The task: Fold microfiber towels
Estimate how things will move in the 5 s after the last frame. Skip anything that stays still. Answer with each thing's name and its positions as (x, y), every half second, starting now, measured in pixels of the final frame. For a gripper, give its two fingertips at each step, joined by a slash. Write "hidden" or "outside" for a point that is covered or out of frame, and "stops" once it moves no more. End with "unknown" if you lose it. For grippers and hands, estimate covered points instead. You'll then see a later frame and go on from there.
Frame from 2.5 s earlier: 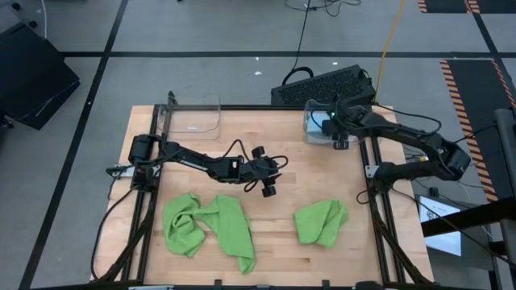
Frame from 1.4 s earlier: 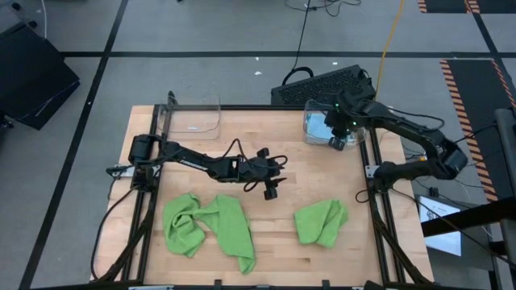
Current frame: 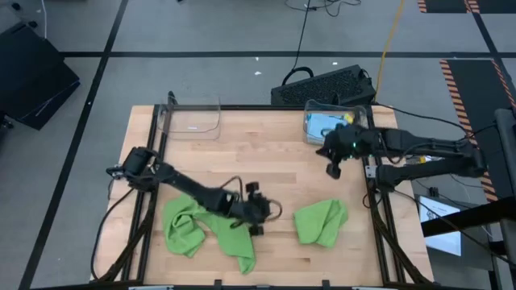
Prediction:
robot's left gripper: (271, 202)/(272, 212) (258, 234)/(259, 246) (238, 250)/(240, 262) (228, 244)/(231, 259) (231, 242)/(231, 243) (240, 212)/(240, 212) (247, 184)/(247, 185) stops
robot's right gripper: (316, 152)/(316, 152) (303, 187)/(303, 187) (301, 199)/(301, 199) (301, 198)/(301, 198) (297, 195)/(297, 195) (277, 201)/(277, 198) (255, 207)/(257, 194) (261, 214)/(261, 202) (274, 224)/(274, 212) (272, 223)/(273, 215) (269, 215)/(269, 215)

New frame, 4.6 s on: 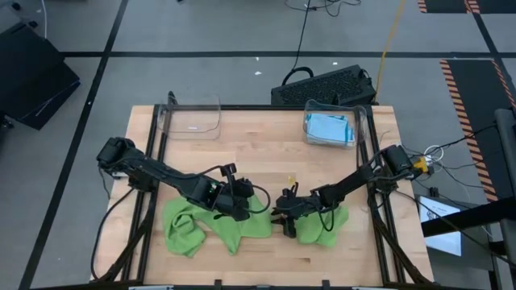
green microfiber towel: (235, 221) (235, 221) (240, 215) (255, 187) (270, 143) (269, 132) (265, 156) (261, 180) (259, 188) (258, 184) (257, 180)
robot's left gripper: (250, 185)/(250, 186) (250, 184)/(250, 185) (250, 179)/(250, 180) (248, 155)/(248, 156) (243, 103)/(244, 103) (235, 141)/(236, 142) (234, 199)/(234, 199) (237, 216)/(237, 216) (236, 192)/(236, 192) (235, 173)/(235, 174) (234, 170)/(234, 170)
robot's right gripper: (271, 222)/(272, 216) (269, 214)/(269, 214) (278, 198)/(278, 198) (288, 157)/(288, 157) (301, 101)/(301, 101) (304, 131)/(304, 131) (303, 190)/(303, 190) (302, 210)/(302, 210) (292, 182)/(292, 182) (292, 164)/(292, 164) (288, 162)/(288, 162)

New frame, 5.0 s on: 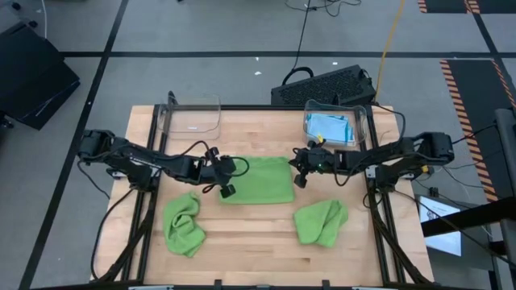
robot's left gripper: (234, 170)/(234, 170) (233, 162)/(235, 166) (234, 171)/(237, 178) (231, 171)/(232, 173) (228, 166)/(228, 167) (222, 161)/(222, 162) (225, 159)/(225, 159) (242, 192)/(242, 193) (233, 188)/(233, 188) (230, 171)/(231, 172) (231, 170)/(232, 172)
robot's right gripper: (288, 162)/(288, 162) (288, 157)/(290, 153) (284, 171)/(287, 162) (279, 183)/(280, 177) (271, 193)/(271, 192) (273, 196)/(273, 196) (273, 196)/(273, 196) (280, 182)/(280, 182) (286, 175)/(286, 175) (282, 197)/(282, 197) (283, 196)/(283, 196)

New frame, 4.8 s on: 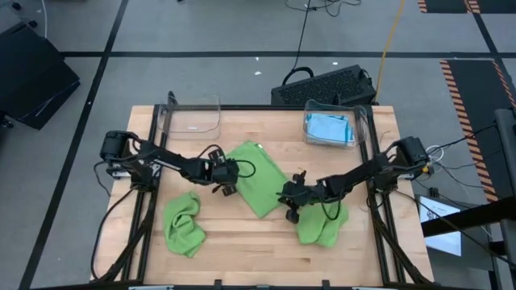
robot's left gripper: (232, 170)/(232, 170) (242, 183)/(243, 187) (247, 195)/(249, 199) (247, 189)/(248, 194) (248, 190)/(248, 195) (245, 213)/(245, 220) (248, 208)/(246, 220) (248, 209)/(246, 214) (247, 207)/(247, 207) stops
robot's right gripper: (278, 200)/(278, 200) (292, 190)/(292, 190) (284, 187)/(284, 187) (288, 202)/(288, 202) (285, 206)/(285, 206) (289, 204)/(289, 204) (292, 204)/(292, 204) (293, 203)/(293, 203) (291, 211)/(287, 202) (287, 211)/(284, 203) (290, 208)/(288, 203)

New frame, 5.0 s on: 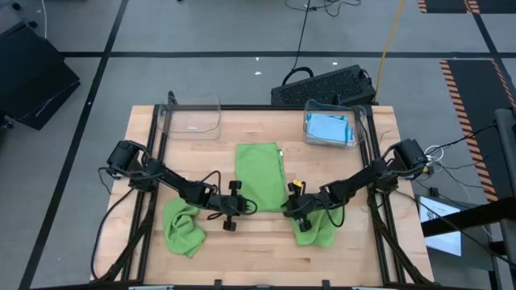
green microfiber towel: (260, 178) (263, 180) (260, 190) (263, 200) (264, 210) (263, 213) (262, 213) (262, 213) (262, 212) (261, 211) (259, 207)
robot's left gripper: (247, 207)/(247, 207) (248, 210)/(248, 210) (250, 220)/(250, 221) (246, 223)/(246, 224) (239, 212)/(239, 212) (240, 208)/(240, 208) (244, 195)/(244, 196) (245, 190)/(246, 195) (251, 191)/(253, 201) (249, 202)/(250, 205) (246, 197)/(247, 199)
robot's right gripper: (290, 208)/(288, 203) (289, 205)/(288, 204) (290, 210)/(290, 210) (287, 208)/(287, 208) (284, 203)/(284, 203) (283, 218)/(283, 218) (282, 210)/(282, 210) (281, 209)/(282, 202) (276, 210)/(278, 199) (265, 219)/(265, 213) (265, 214)/(266, 212)

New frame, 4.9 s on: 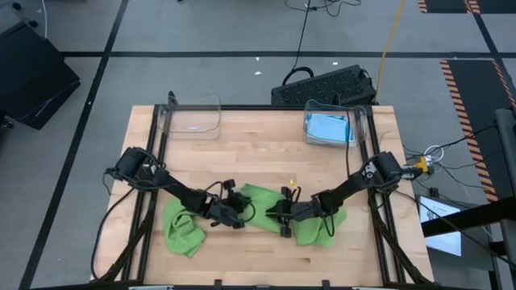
green microfiber towel: (260, 208) (258, 205) (258, 205) (258, 205) (258, 205) (257, 205) (257, 205) (255, 200) (254, 193) (253, 189) (252, 186)
robot's left gripper: (247, 198)/(247, 200) (251, 204)/(251, 207) (254, 205)/(256, 217) (249, 196)/(250, 202) (242, 196)/(242, 199) (242, 195)/(242, 198) (243, 195)/(243, 198) (250, 200)/(251, 209) (254, 189)/(258, 203) (256, 192)/(256, 195) (255, 192)/(255, 192)
robot's right gripper: (266, 215)/(266, 212) (269, 212)/(269, 210) (281, 225)/(280, 220) (280, 228)/(276, 214) (278, 220)/(272, 210) (274, 222)/(267, 212) (270, 219)/(268, 217) (266, 207)/(266, 207) (262, 200)/(262, 199) stops

